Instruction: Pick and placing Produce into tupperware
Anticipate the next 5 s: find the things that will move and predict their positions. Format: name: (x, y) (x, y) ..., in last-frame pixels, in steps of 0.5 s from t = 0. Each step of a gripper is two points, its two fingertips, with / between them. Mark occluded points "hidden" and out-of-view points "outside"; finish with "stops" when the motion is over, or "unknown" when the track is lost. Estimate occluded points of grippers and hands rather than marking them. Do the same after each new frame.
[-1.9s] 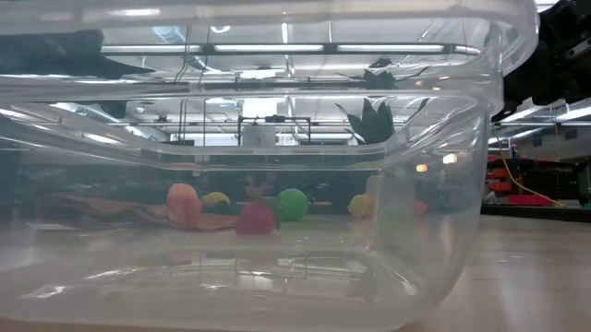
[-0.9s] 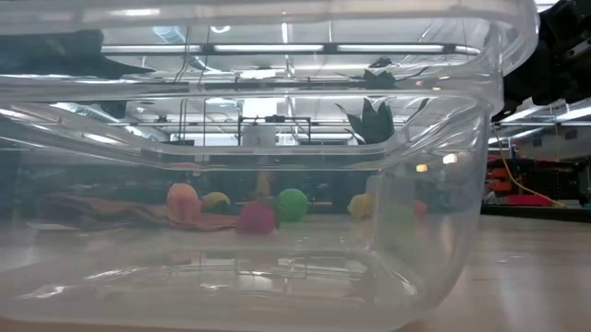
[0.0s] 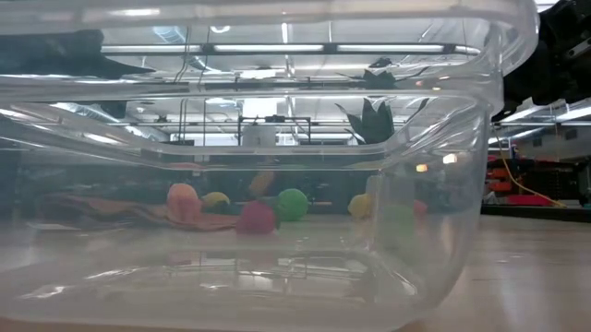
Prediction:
robot's left gripper: (163, 85)/(161, 83) (162, 85)/(161, 84) (164, 67)/(162, 65) (151, 11)/(150, 8) outside (169, 7)/(169, 6) (195, 56)/(196, 55) (228, 89)/(229, 88) (241, 109)/(243, 108) (242, 122)/(245, 120) (228, 157)/(237, 150)
robot's right gripper: (470, 82)/(470, 82) (470, 81)/(470, 81) (464, 21)/(464, 21) (476, 8)/(476, 8) outside outside outside outside (469, 7)/(470, 9) stops

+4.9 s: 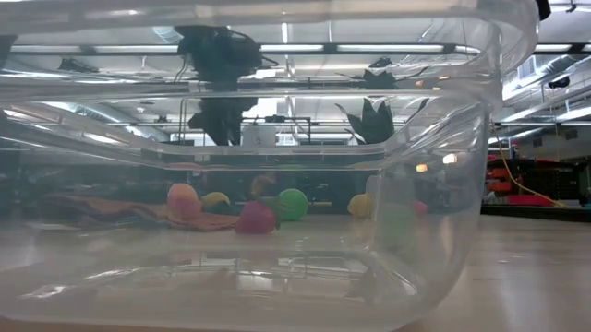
yellow lemon: (214, 203) (214, 203) (214, 203) (214, 203) (214, 203) (214, 203) (213, 203) (207, 203) (202, 192) (200, 183) (209, 148)
robot's left gripper: (230, 155)/(240, 148) (228, 158)/(229, 154) (216, 186)/(209, 185) (227, 190)/(216, 187) (229, 204)/(217, 200) (225, 213)/(213, 209) (222, 213)/(215, 210) (215, 207)/(208, 204) (210, 195)/(203, 191) (209, 185)/(202, 181) (219, 151)/(215, 144)
robot's right gripper: (467, 7)/(468, 9) (462, 8)/(463, 10) (449, 17)/(450, 19) (445, 19)/(446, 21) stops

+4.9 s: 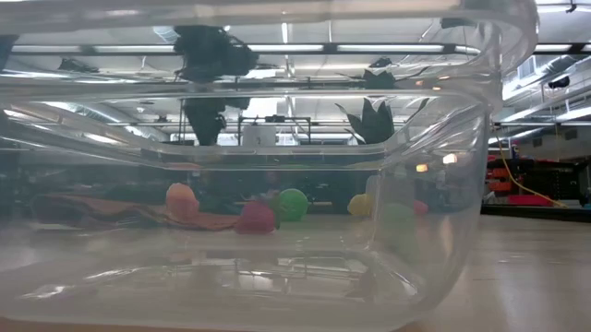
yellow lemon: (205, 153) (225, 130) (242, 100) (264, 42) (255, 22) (242, 32) (237, 105) (232, 153) (226, 202) (224, 211) (223, 211)
robot's left gripper: (217, 156)/(213, 150) (234, 135)/(227, 125) (253, 114)/(242, 98) (285, 56)/(283, 20) outside (271, 71)/(271, 4) (258, 132)/(239, 104) (245, 180)/(228, 164) (246, 217)/(230, 214) (250, 222)/(235, 221) (251, 222)/(235, 219)
robot's right gripper: (443, 20)/(444, 23) (447, 30)/(449, 32) (449, 32)/(450, 34) (455, 39)/(456, 41) (465, 27)/(465, 30) (468, 27)/(469, 31) (467, 37)/(467, 40) (467, 37)/(467, 41) stops

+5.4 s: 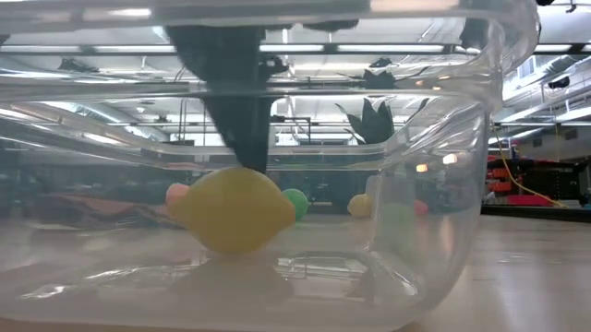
robot's left gripper: (268, 177)/(259, 151) (302, 77)/(322, 39) (250, 100)/(256, 96) (177, 107)/(183, 100) (164, 116)/(162, 101) (189, 155)/(181, 147) (193, 180)/(181, 172) (198, 181)/(185, 167) (199, 195)/(188, 185) (192, 217)/(180, 210) (191, 218)/(182, 213)
robot's right gripper: (469, 41)/(469, 44) (469, 41)/(469, 44) (469, 41)/(469, 44) (468, 42)/(468, 45) (463, 42)/(464, 45) (459, 45)/(460, 48) (455, 50)/(458, 58) stops

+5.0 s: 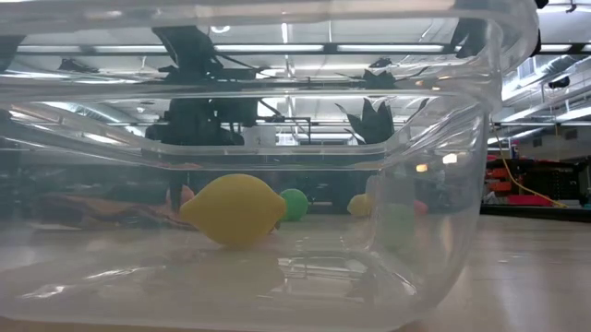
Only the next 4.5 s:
pink-orange peach: (182, 202) (176, 202) (182, 189) (221, 144) (244, 87) (251, 36) (247, 3) (232, 34) (206, 91) (192, 119)
robot's left gripper: (191, 218)/(182, 213) (188, 218)/(180, 213) (185, 206)/(177, 200) (236, 158)/(231, 146) (263, 115)/(251, 96) (280, 78)/(268, 40) outside (295, 75)/outside (262, 151)/(239, 105) (233, 173)/(209, 150)
robot's right gripper: (456, 47)/(460, 59) (456, 47)/(460, 59) (455, 47)/(460, 59) (456, 47)/(460, 59) (456, 48)/(460, 59) (465, 42)/(469, 55) outside outside outside outside

